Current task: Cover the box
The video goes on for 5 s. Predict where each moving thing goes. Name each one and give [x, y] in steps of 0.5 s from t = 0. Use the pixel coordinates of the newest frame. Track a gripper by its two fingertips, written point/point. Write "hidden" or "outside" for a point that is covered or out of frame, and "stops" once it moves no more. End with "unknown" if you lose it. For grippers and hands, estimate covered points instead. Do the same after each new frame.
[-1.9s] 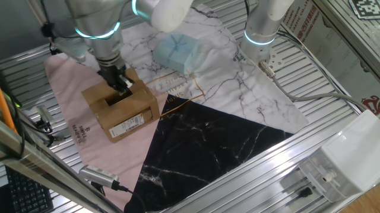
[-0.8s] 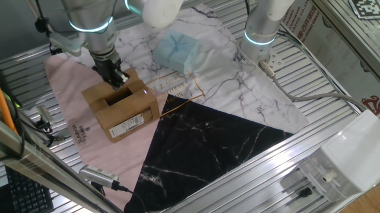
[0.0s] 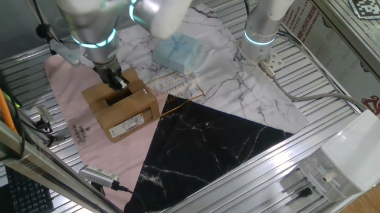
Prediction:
gripper: [116, 89]/[116, 89] [115, 88]/[115, 88] [115, 88]/[115, 88] [111, 86]/[111, 86] [101, 86]/[101, 86] [97, 86]/[97, 86] stops

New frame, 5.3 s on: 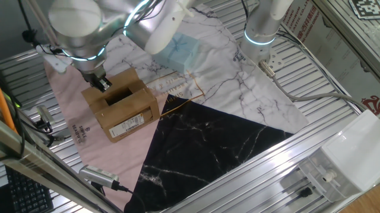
gripper: [97, 85]/[97, 85] [99, 76]/[99, 76] [97, 76]/[97, 76] [95, 77]/[95, 77] [95, 77]/[95, 77] [95, 78]/[95, 78] [95, 78]/[95, 78] [96, 80]/[96, 80] [96, 83]/[96, 83] stops

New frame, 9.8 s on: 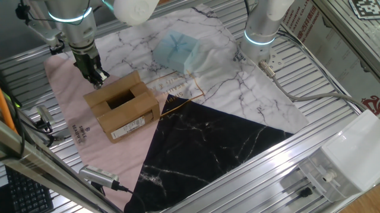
gripper: [98, 88]/[98, 88] [98, 88]/[98, 88] [101, 87]/[101, 87] [103, 88]/[103, 88] [106, 92]/[106, 92] [108, 96]/[108, 96] [110, 102]/[110, 102] [111, 105]/[111, 105] [112, 108]/[112, 108] stops

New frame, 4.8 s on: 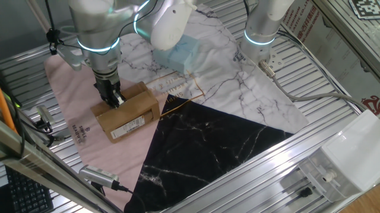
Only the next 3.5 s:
gripper: [113, 109]/[113, 109] [114, 110]/[114, 110] [114, 110]/[114, 110] [114, 110]/[114, 110] [114, 108]/[114, 108] [115, 103]/[115, 103] [117, 97]/[117, 97] [117, 97]/[117, 97]

